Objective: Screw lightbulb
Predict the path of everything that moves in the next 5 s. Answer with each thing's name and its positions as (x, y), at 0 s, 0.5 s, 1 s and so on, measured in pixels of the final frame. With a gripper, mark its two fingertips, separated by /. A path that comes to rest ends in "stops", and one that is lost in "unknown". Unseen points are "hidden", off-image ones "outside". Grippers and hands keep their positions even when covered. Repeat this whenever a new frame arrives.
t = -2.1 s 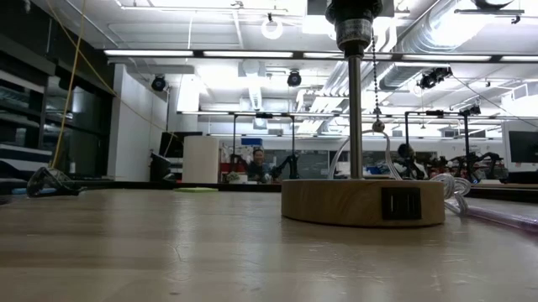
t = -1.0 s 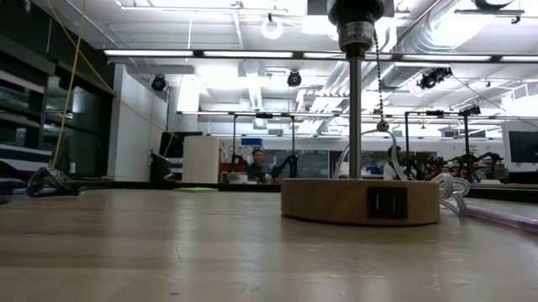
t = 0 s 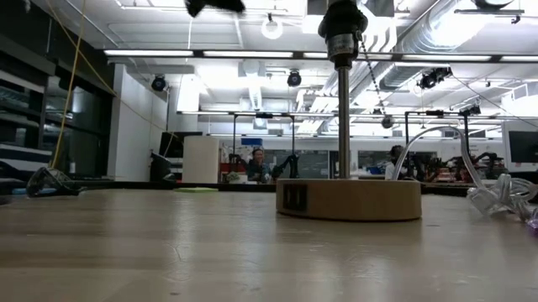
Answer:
bundled clear power cord with tag: (502, 194) (502, 194) (502, 194) (504, 194) (504, 194) (505, 194) (505, 194) (514, 194) (525, 199) (519, 205) (520, 205)
translucent purple pen: (535, 225) (535, 225) (535, 225) (535, 225) (535, 225) (535, 225) (535, 225) (535, 225) hidden (519, 266) (519, 266)
robot's left gripper: (242, 11)/(242, 11) outside outside outside (263, 38)/(263, 38) outside outside outside (276, 12)/(276, 12) outside outside

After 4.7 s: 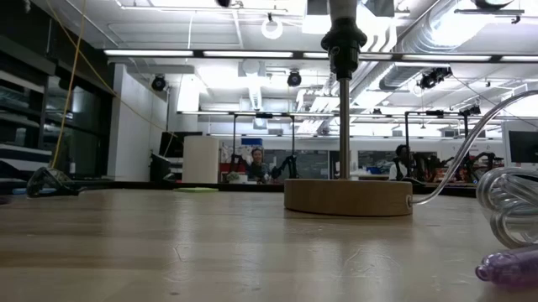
lamp with round wooden base: (346, 134) (351, 134) (342, 137) (335, 139) stops
white lightbulb: (342, 1) (347, 1) (339, 4) (333, 7) stops
bundled clear power cord with tag: (519, 205) (521, 205) (403, 204) (216, 200) (145, 199) stops
translucent purple pen: (519, 266) (519, 266) (495, 255) (464, 259) (454, 266) stops
robot's left gripper: outside outside outside (257, 60)/(257, 60) (299, 72)/(299, 72) (296, 96)/(296, 96) (304, 150)/(304, 150) (302, 153)/(302, 153) (300, 155)/(300, 155) (300, 154)/(300, 154) (314, 142)/(314, 142)
robot's right gripper: outside outside outside outside outside outside (361, 5)/(377, 23) (373, 36)/(392, 50) (395, 42)/(405, 55) (399, 1)/(392, 21) (360, 16)/(353, 34)

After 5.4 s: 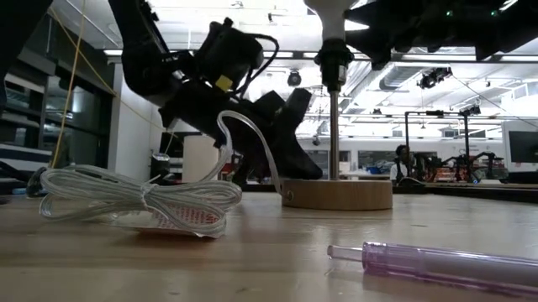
robot's left gripper: (318, 173)/(318, 173) (319, 180)/(319, 180) (320, 181)/(320, 181) (317, 185)/(317, 185) (315, 186)/(315, 186) (304, 193)/(304, 193) (301, 203)/(301, 203) stops
robot's right gripper: (343, 17)/(336, 36) (335, 28)/(325, 44) (343, 1)/(323, 17) (340, 1)/(316, 18) (329, 10)/(314, 23) (319, 12)/(306, 26) (321, 20)/(311, 33) (311, 24)/(308, 37) (317, 23)/(322, 35) (316, 20)/(322, 34) (316, 15)/(323, 30)

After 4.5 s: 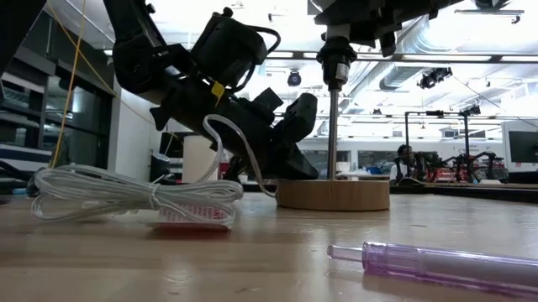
lamp with round wooden base: (334, 138) (332, 139) (336, 139) (342, 139) (348, 138) stops
white lightbulb: (340, 5) (335, 6) (339, 5) (346, 5) (352, 4) (349, 4) (344, 3) (345, 3) (346, 3) stops
robot's right gripper: (316, 20)/(322, 34) (316, 15)/(323, 30) (320, 16)/(325, 28) (317, 9)/(312, 20) (363, 4)/(343, 14) (352, 1)/(326, 24) (357, 14)/(341, 42) (349, 9)/(355, 37) (326, 9)/(345, 31) (317, 17)/(343, 34) (330, 30)/(345, 39)

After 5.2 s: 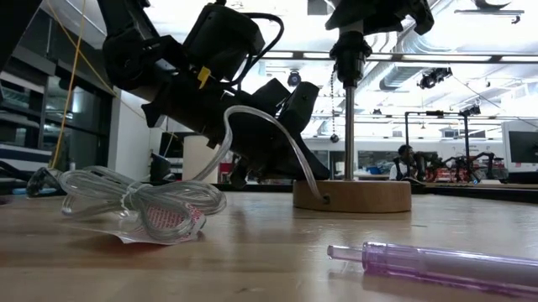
lamp with round wooden base: (351, 138) (347, 135) (349, 136) (351, 136) (356, 137) (363, 136) stops
white lightbulb: (351, 3) (340, 2) (346, 2) (352, 2) (359, 2) (369, 2) (364, 2) (357, 2) stops
robot's right gripper: (331, 29)/(343, 36) (324, 29)/(333, 34) (318, 20)/(325, 27) (319, 20)/(324, 32) (341, 3)/(335, 19) outside/(351, 7) outside/(343, 13) outside/(341, 14) (393, 27)/(377, 56) (384, 6)/(382, 36) outside/(364, 15)

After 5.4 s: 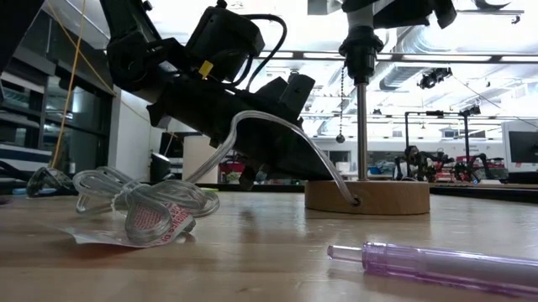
lamp with round wooden base: (364, 137) (364, 137) (367, 137) (367, 136) (376, 135) (383, 134) (390, 134) (396, 134) (400, 133) stops
white lightbulb: (359, 2) (360, 2) (369, 2) (370, 2) (382, 1) stops
bundled clear power cord with tag: (146, 204) (146, 204) (146, 204) (146, 204) (145, 204) (152, 205) (170, 204) (188, 204) (199, 204) stops
robot's left gripper: (319, 207)/(319, 207) (319, 207)/(319, 207) (320, 206)/(320, 206) (320, 205)/(320, 205) (322, 204)/(322, 204) (322, 201)/(322, 201) (301, 225)/(301, 225) (299, 214)/(299, 214) (304, 176)/(304, 176) (372, 95)/(372, 95) (383, 198)/(384, 198)
robot's right gripper: (345, 8)/(363, 27) (351, 17)/(360, 26) (365, 25)/(371, 32) (369, 10)/(369, 21) outside outside/(385, 2) outside outside outside/(357, 31) (387, 7)/(355, 38) (395, 13)/(365, 44)

